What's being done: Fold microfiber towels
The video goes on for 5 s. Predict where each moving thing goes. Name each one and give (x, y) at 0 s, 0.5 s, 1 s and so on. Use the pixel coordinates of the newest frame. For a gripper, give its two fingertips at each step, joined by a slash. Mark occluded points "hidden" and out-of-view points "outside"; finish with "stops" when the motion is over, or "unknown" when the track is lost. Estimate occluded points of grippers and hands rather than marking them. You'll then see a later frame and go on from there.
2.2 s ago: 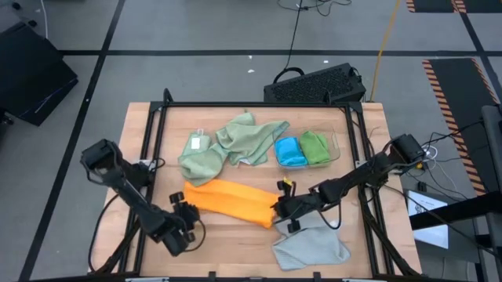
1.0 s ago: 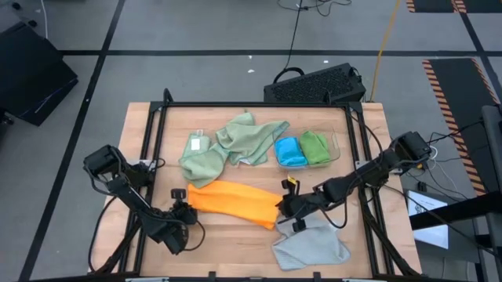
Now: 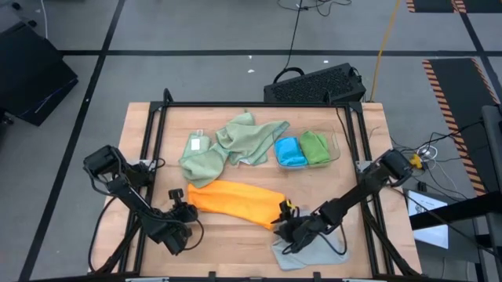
orange microfiber towel: (235, 202) (236, 202) (242, 205) (251, 219) (253, 218) (247, 201) (244, 226) (243, 216) (242, 204) stops
robot's left gripper: (192, 204)/(192, 205) (190, 207)/(190, 207) (198, 216)/(198, 216) (203, 220)/(203, 220) (198, 202)/(198, 202) (199, 191)/(199, 191) (195, 234)/(195, 234) (188, 194)/(188, 194) (194, 192)/(194, 192) (195, 203)/(195, 203) (196, 209)/(196, 209)
robot's right gripper: (273, 231)/(271, 223) (272, 221)/(272, 221) (283, 200)/(283, 200) (304, 200)/(304, 200) (305, 187)/(305, 187) (291, 176)/(291, 176) (295, 205)/(295, 205) (285, 179)/(285, 179) (284, 178)/(284, 178) (286, 196)/(286, 196) (286, 209)/(286, 209)

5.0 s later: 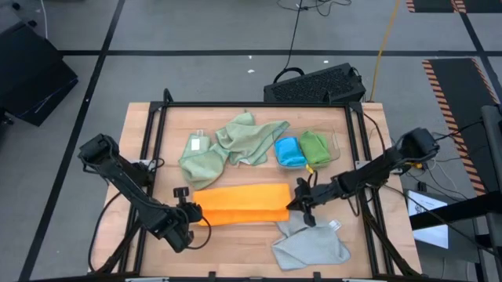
robot's left gripper: (196, 209)/(196, 209) (198, 210)/(198, 212) (195, 213)/(195, 220) (201, 220)/(201, 220) (239, 201)/(240, 208) (275, 208)/(274, 218) (287, 214)/(286, 226) (284, 215)/(283, 221) (282, 216)/(282, 217) (282, 215)/(282, 216) (282, 210)/(283, 214)
robot's right gripper: (286, 209)/(286, 209) (286, 217)/(286, 214) (294, 221)/(291, 212) (292, 213)/(290, 208) (291, 202)/(291, 194) (295, 201)/(295, 193) (297, 201)/(297, 192) (297, 201)/(296, 193) (290, 204)/(290, 195) (290, 212)/(289, 202) (293, 215)/(291, 205)

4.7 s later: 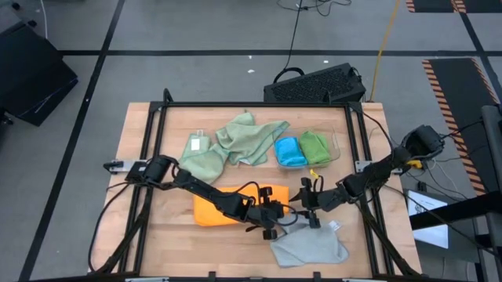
orange microfiber towel: (241, 205) (241, 205) (241, 205) (241, 205) (241, 205) (241, 205) (240, 206) (236, 209) (233, 210) stops
robot's left gripper: (282, 212)/(283, 214) (282, 211)/(282, 213) (281, 210)/(281, 210) (279, 209)/(280, 209) (278, 206)/(279, 211) (282, 204)/(283, 216) (282, 214)/(282, 214) (271, 225)/(271, 225) (263, 221)/(263, 221) (258, 219)/(258, 219) (254, 222)/(254, 222)
robot's right gripper: (291, 213)/(289, 202) (296, 220)/(294, 209) (289, 213)/(289, 200) (281, 211)/(281, 203) (276, 210)/(276, 210) (277, 212)/(277, 212) (280, 215)/(279, 212) (290, 211)/(287, 200) (282, 226)/(278, 215) (275, 221)/(273, 212) (273, 220)/(273, 218)

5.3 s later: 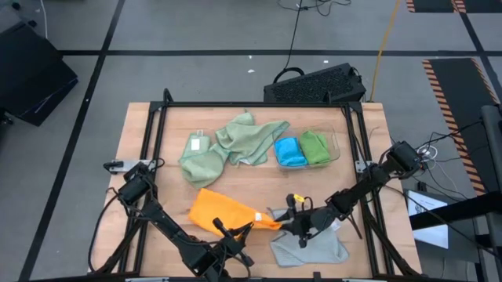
orange microfiber towel: (231, 214) (230, 215) (230, 226) (227, 225) (252, 184) (254, 183) (256, 182) (257, 171) (260, 172) (262, 198) (261, 204)
robot's left gripper: (253, 223)/(253, 223) (254, 225)/(254, 225) (244, 254)/(244, 254) (235, 239)/(236, 239) (252, 158)/(252, 158) (246, 147)/(246, 148) (256, 201)/(256, 201) (244, 142)/(244, 142) (247, 172)/(247, 172) (259, 229)/(259, 229) (250, 213)/(250, 213)
robot's right gripper: (274, 227)/(273, 223) (274, 227)/(274, 227) (272, 242)/(272, 241) (264, 230)/(264, 230) (276, 165)/(276, 165) (279, 149)/(279, 149) (287, 208)/(286, 208) (277, 150)/(277, 150) (285, 179)/(285, 179) (296, 223)/(296, 223) (276, 195)/(276, 195)

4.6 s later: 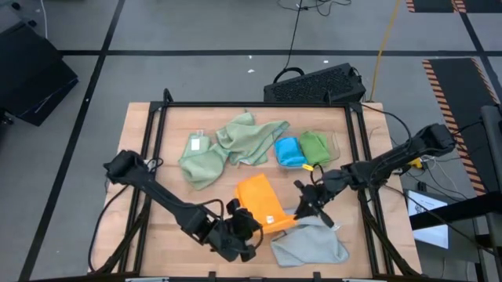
orange microfiber towel: (262, 204) (261, 204) (259, 204) (259, 204) (259, 204) (259, 204) (255, 205) (250, 206) (244, 208) stops
robot's left gripper: (259, 228)/(260, 228) (248, 209)/(248, 209) (238, 197)/(238, 197) (240, 193)/(240, 193) (237, 189)/(242, 193) (257, 207)/(260, 212) (229, 214)/(231, 220) (233, 226)/(235, 234) (228, 224)/(229, 237) (228, 224)/(228, 233) (227, 228)/(227, 229)
robot's right gripper: (293, 220)/(293, 220) (273, 191)/(273, 191) (264, 186)/(264, 185) (265, 183)/(265, 182) (265, 181)/(265, 175) (279, 198)/(278, 191) (287, 215)/(286, 208) (278, 227)/(276, 218) (265, 241)/(261, 228) stops

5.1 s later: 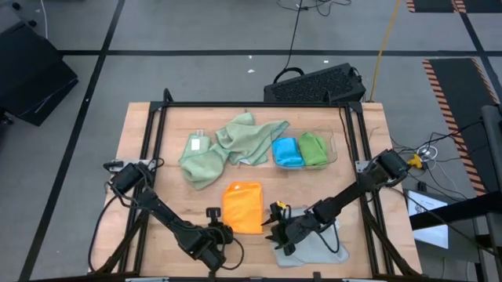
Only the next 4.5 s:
orange microfiber towel: (242, 208) (243, 208) (243, 206) (243, 204) (244, 206) (246, 213) (247, 198) (248, 210) (248, 209) (247, 202)
robot's left gripper: (227, 227)/(227, 227) (228, 225)/(228, 226) (227, 214)/(228, 215) (230, 211)/(230, 211) (231, 211)/(231, 211) (232, 228)/(232, 229) (232, 197)/(232, 197) (238, 230)/(238, 230) (228, 208)/(228, 208) (227, 202)/(228, 203)
robot's right gripper: (265, 236)/(262, 225) (268, 235)/(264, 222) (262, 233)/(259, 219) (260, 233)/(257, 218) (256, 225)/(255, 216) (260, 235)/(260, 234) (258, 211)/(258, 210) (264, 232)/(264, 231) (256, 210)/(255, 209) (254, 196)/(254, 192)

